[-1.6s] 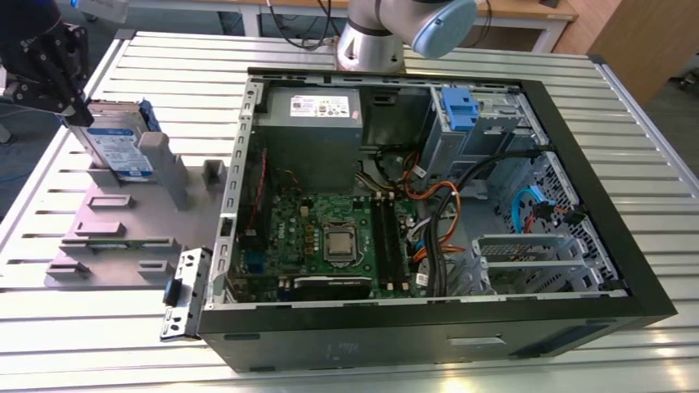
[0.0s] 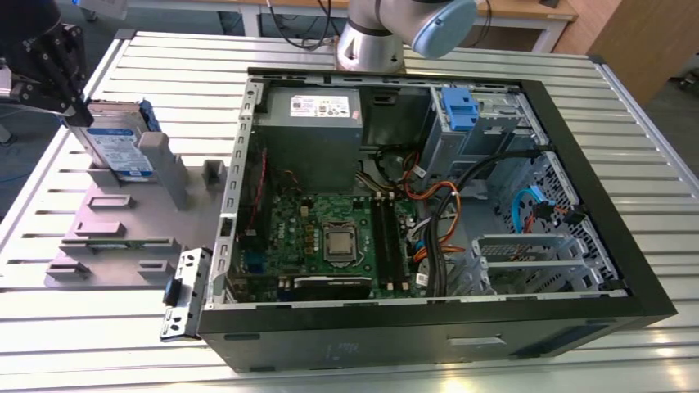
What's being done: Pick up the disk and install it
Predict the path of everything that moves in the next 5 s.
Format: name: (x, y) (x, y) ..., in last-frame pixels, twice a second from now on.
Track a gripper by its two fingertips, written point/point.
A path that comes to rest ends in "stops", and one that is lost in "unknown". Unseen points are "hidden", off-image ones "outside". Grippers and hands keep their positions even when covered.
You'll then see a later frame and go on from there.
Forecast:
gripper: (97, 143)/(97, 143) (99, 139)/(95, 148) (102, 132)/(91, 154) (102, 132)/(90, 154) (102, 132)/(90, 154) (102, 131)/(91, 153) (102, 131)/(91, 153) (102, 131)/(91, 153) (110, 143)/(100, 165) stops

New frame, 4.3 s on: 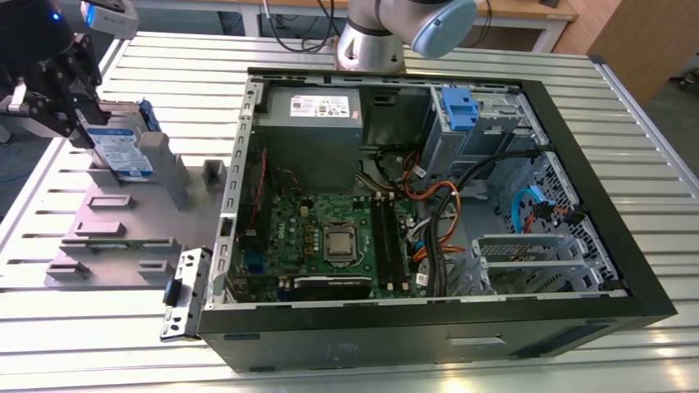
gripper: (111, 144)/(100, 165) (111, 144)/(100, 166) (110, 144)/(100, 166) (109, 141)/(98, 162) (105, 135)/(94, 157) (102, 131)/(91, 153) (101, 129)/(90, 151) (103, 124)/(92, 146) (105, 120)/(95, 142) (108, 114)/(98, 135) (110, 114)/(99, 134)

